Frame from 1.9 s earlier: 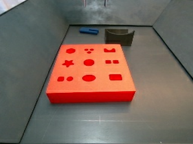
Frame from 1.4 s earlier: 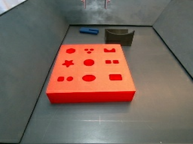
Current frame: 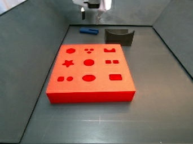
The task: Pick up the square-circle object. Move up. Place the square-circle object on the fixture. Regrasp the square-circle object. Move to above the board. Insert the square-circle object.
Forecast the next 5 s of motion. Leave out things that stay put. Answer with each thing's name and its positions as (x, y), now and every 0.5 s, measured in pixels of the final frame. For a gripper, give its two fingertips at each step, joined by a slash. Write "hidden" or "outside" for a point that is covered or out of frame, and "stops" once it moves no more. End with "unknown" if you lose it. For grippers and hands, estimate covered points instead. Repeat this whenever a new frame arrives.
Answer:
blue two-pronged square-circle peg: (89, 31) (89, 31) (89, 31) (89, 31) (89, 31) (89, 31) (89, 31) (89, 31) (89, 30) (89, 25) (89, 19)
gripper: (97, 24)/(85, 20) (98, 24)/(88, 20) (99, 28)/(92, 22) (96, 31)/(93, 25) (92, 33)/(91, 26) (90, 35)/(89, 29) (87, 35)/(87, 31) (87, 34)/(86, 31) (86, 33)/(86, 30) (86, 28)/(86, 25) (86, 22)/(86, 20)

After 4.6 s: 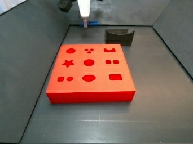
blue two-pronged square-circle peg: (89, 24) (89, 18) (89, 11) (88, 3) hidden hidden (103, 1) (113, 1) (121, 1) (122, 3) (121, 5)
gripper: (86, 26)/(86, 24) (86, 21)/(86, 18) (86, 14)/(86, 12) (86, 5)/(85, 3) outside (99, 0)/outside (111, 2)/(103, 1) (121, 2)/(112, 3) (128, 3)/(118, 5) stops

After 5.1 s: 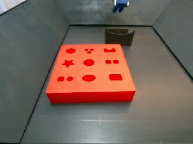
blue two-pronged square-circle peg: (120, 5) (120, 15) (120, 24) (120, 34) stops
gripper: (127, 6)/(118, 6) (125, 22)/(116, 22) (124, 35)/(116, 34) (131, 28)/(113, 28) (134, 14)/(115, 15) (139, 2)/(116, 1) (139, 1)/outside (137, 1)/outside outside outside outside

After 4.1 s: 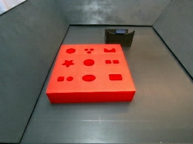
blue two-pronged square-circle peg: (120, 34) (120, 34) (120, 34) (120, 34) (120, 34) (120, 34) hidden hidden (112, 9) hidden hidden
gripper: outside outside outside (132, 5)/(112, 4) (129, 19)/(111, 19) (127, 30)/(110, 30) (122, 34)/(114, 34) (118, 21)/(110, 22) (115, 3)/(106, 4) outside outside

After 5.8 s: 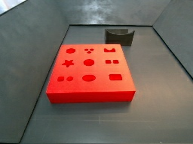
blue two-pronged square-circle peg: hidden hidden (81, 1) (78, 21) (74, 44) (65, 56) (59, 63) (62, 63) (62, 62) (60, 62) (60, 63)
gripper: outside outside outside (89, 21)/(71, 21) (84, 46)/(68, 46) (72, 60)/(57, 62) (67, 62)/(52, 64) (72, 62)/(57, 63) (71, 61)/(56, 62) (69, 61)/(54, 63) (71, 63)/(56, 64)

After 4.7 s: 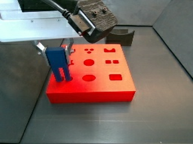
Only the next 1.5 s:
blue two-pronged square-circle peg: (59, 63) (61, 63) (59, 67) (57, 72)
red board with shaped holes: (91, 73) (91, 73) (89, 73) (87, 74)
gripper: (68, 63)/(53, 64) (71, 62)/(56, 63) (69, 66)/(55, 67) (67, 72)/(53, 73)

